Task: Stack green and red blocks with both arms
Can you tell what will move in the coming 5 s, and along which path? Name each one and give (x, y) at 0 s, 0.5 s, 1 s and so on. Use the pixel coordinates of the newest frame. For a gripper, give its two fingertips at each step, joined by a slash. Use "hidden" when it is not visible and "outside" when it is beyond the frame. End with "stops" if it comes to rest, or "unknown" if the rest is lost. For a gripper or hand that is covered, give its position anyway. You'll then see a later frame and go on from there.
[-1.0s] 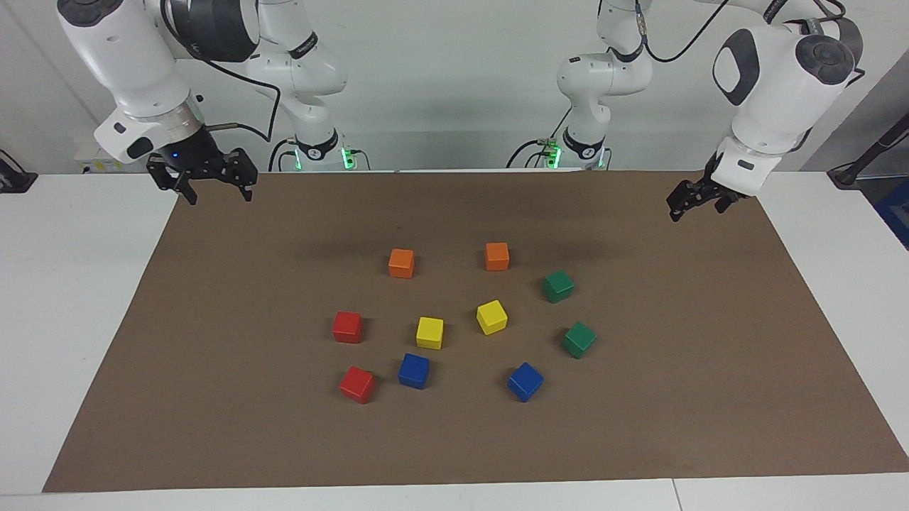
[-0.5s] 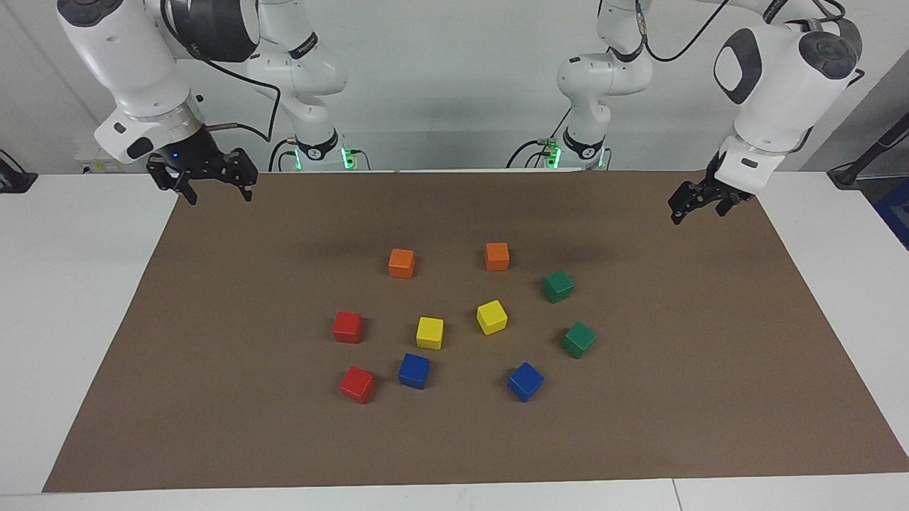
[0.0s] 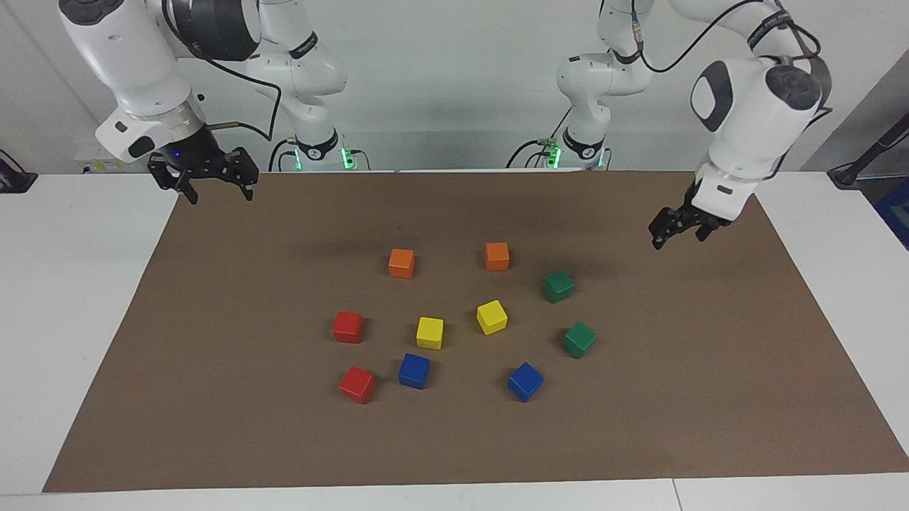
red block: (348, 328) (348, 328) (348, 328) (348, 328) (348, 328) (349, 330) (349, 331) (280, 315) (238, 315) stops
green block: (558, 287) (558, 287) (558, 287) (558, 287) (619, 275) (686, 282) (693, 300) (689, 306) stops
robot's left gripper: (660, 245)/(701, 237) (600, 300)/(634, 287) (553, 310)/(585, 296) (541, 304)/(573, 290) (581, 295)/(600, 286) (693, 283)/(714, 280) (683, 313)/(703, 310) (680, 313)/(716, 308) (610, 336)/(641, 316) (596, 362)/(620, 335) (571, 361)/(595, 336)
robot's right gripper: (197, 200)/(248, 197) (254, 231)/(301, 233) (305, 298)/(345, 304) (317, 318)/(355, 327) (326, 326)/(364, 334) (339, 330)/(363, 335) (340, 330)/(362, 334) (271, 315)/(295, 315) (229, 317)/(253, 316) (219, 316)/(254, 315) (241, 312)/(285, 312)

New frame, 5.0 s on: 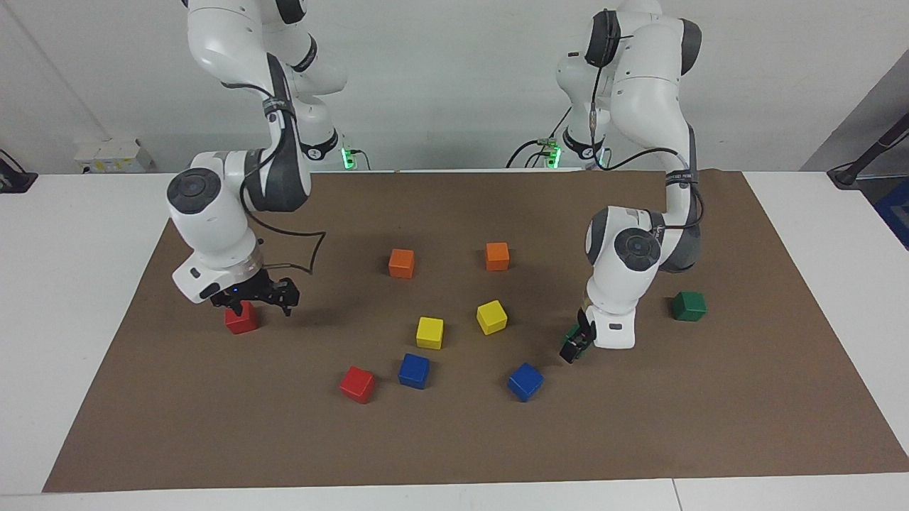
red block: (358, 385) (358, 385) (358, 385) (357, 385) (339, 376) (302, 354) (253, 320) (233, 306) stops
green block: (578, 339) (606, 318) (694, 283) (716, 284) (710, 291) (705, 294) stops
robot's left gripper: (571, 360)/(595, 335) (589, 334)/(606, 321) (700, 276)/(723, 271) (699, 295)/(723, 294) (697, 299)/(720, 298) (691, 302)/(714, 302) (689, 289)/(729, 288) (703, 216)/(748, 214) (696, 214)/(740, 212) (691, 210)/(734, 207) (692, 204)/(737, 201)
robot's right gripper: (241, 312)/(286, 312) (306, 337)/(346, 350) (327, 367)/(367, 382) (333, 385)/(372, 399) (345, 390)/(366, 399) (307, 366)/(332, 370) (227, 319)/(253, 316) (222, 317)/(248, 313) (221, 317)/(248, 313) (212, 315)/(257, 307) (211, 243)/(261, 233)

